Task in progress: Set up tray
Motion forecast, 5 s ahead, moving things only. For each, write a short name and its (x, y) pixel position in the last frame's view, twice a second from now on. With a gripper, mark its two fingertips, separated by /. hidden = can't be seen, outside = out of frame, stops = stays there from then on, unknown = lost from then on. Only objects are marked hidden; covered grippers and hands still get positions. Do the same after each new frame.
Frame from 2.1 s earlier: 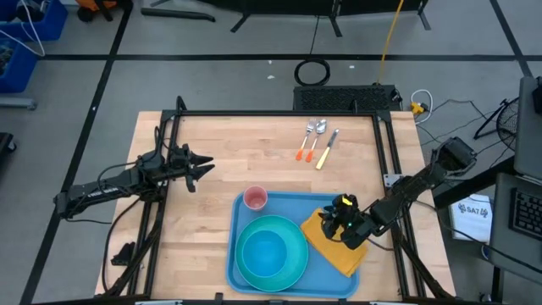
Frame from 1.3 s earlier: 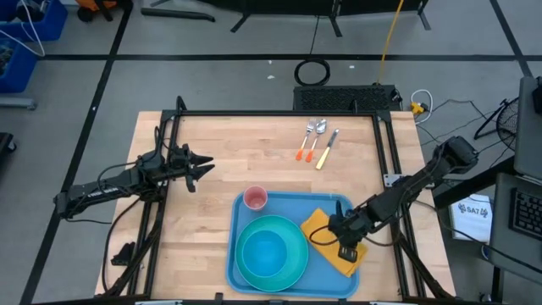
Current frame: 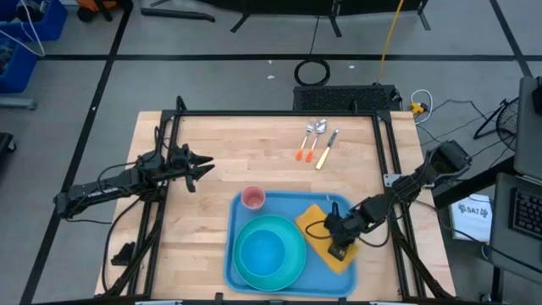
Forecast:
yellow napkin: (327, 238) (321, 238) (318, 238) (324, 245) (328, 251) (327, 252) (318, 226) (319, 235) stops
robot's right gripper: (333, 243)/(333, 243) (324, 247)/(324, 247) (315, 250)/(315, 250) (322, 232)/(322, 232) (317, 245)/(317, 245) (314, 226)/(314, 226) (311, 203)/(311, 203) (314, 214)/(314, 214) (307, 217)/(307, 217) (322, 159)/(322, 159) (317, 121)/(320, 118)

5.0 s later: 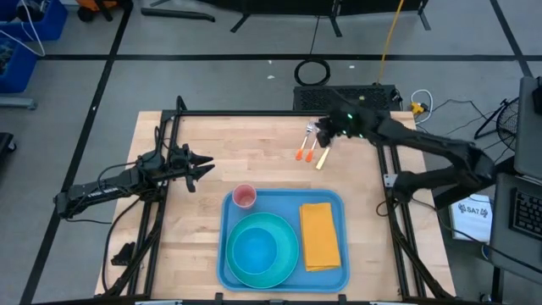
orange-handled fork: (305, 140) (305, 140) (305, 140) (305, 140) (305, 140) (304, 140) (301, 140) (297, 141) (293, 142) (297, 160) (306, 189)
robot's right gripper: (317, 121)/(320, 118) (303, 122)/(310, 118) (307, 129)/(314, 127) (299, 135)/(306, 133) (301, 138)/(308, 136) (300, 138)/(307, 137) (300, 139)/(307, 138) (301, 139)/(301, 138) (296, 137)/(297, 137) (305, 168)/(305, 168) (328, 208)/(328, 208)

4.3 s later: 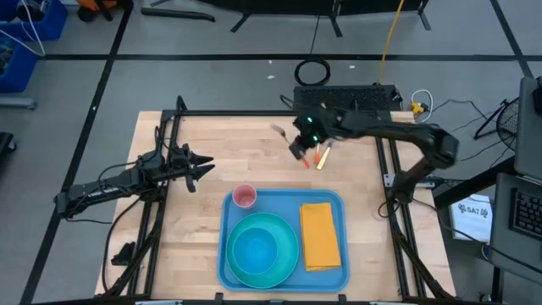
orange-handled fork: (292, 146) (302, 175) (311, 205) (318, 231) (312, 233) (311, 234) (309, 234) (310, 234) (311, 236) (313, 237) (315, 239)
robot's right gripper: (292, 143)/(292, 143) (322, 193)/(322, 193) (330, 222)/(330, 222) (317, 231)/(317, 231) (310, 233)/(310, 233) (310, 234)/(310, 234) (308, 234)/(308, 234) (308, 234)/(309, 234) (308, 235)/(310, 235) (308, 238)/(312, 238) (311, 238)/(315, 238)

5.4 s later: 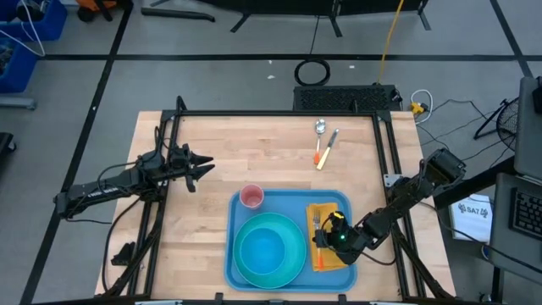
orange-handled spoon: (318, 141) (318, 141) (318, 141) (318, 141) (318, 141) (318, 141) (318, 141) (318, 141) (318, 141) (315, 142) (307, 154)
cream-handled knife: (327, 150) (327, 150) (327, 150) (327, 150) (327, 150) (327, 150) (327, 150) (327, 150) (327, 150) (331, 150) (340, 152)
robot's right gripper: (313, 240)/(318, 240) (313, 242)/(318, 242) (321, 225)/(326, 224) (318, 169)/(323, 166) (319, 140)/(324, 138) (317, 140)/(323, 138) (315, 143)/(321, 141) (313, 139)/(319, 138) (313, 139)/(319, 138) (315, 142)/(315, 142) (299, 144)/(299, 144)

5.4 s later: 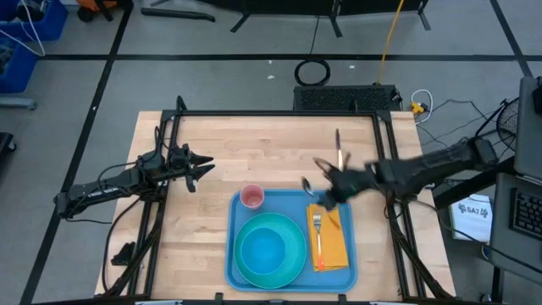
orange-handled spoon: (321, 202) (331, 225) (334, 237) (331, 237) (328, 237) stops
robot's right gripper: (316, 200)/(316, 200) (332, 225)/(332, 225) (330, 236)/(330, 236) (328, 234)/(328, 234) (325, 236)/(325, 236) (326, 234)/(326, 234) (327, 235)/(328, 235) (324, 234)/(327, 234) (329, 218)/(333, 217) (344, 163)/(348, 162) (344, 160)/(349, 158)

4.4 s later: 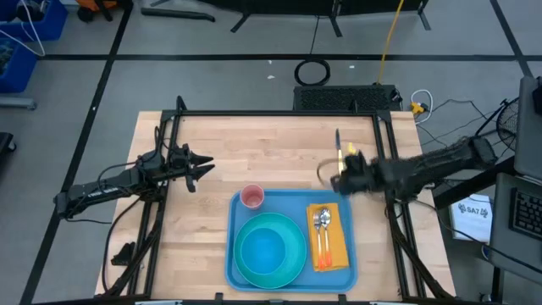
cream-handled knife: (340, 152) (340, 152) (338, 152) (333, 152) (321, 153) (324, 182) (333, 208) (337, 219) (340, 230) (340, 235) (339, 235)
robot's right gripper: (343, 171)/(347, 169) (345, 159)/(349, 158) (338, 163)/(344, 161) (335, 162)/(340, 161) (328, 156)/(330, 155) (325, 190)/(327, 190) (337, 235)/(339, 235) (333, 244)/(335, 243) (341, 243)/(343, 243) (340, 248)/(342, 248) (341, 248)/(343, 248)

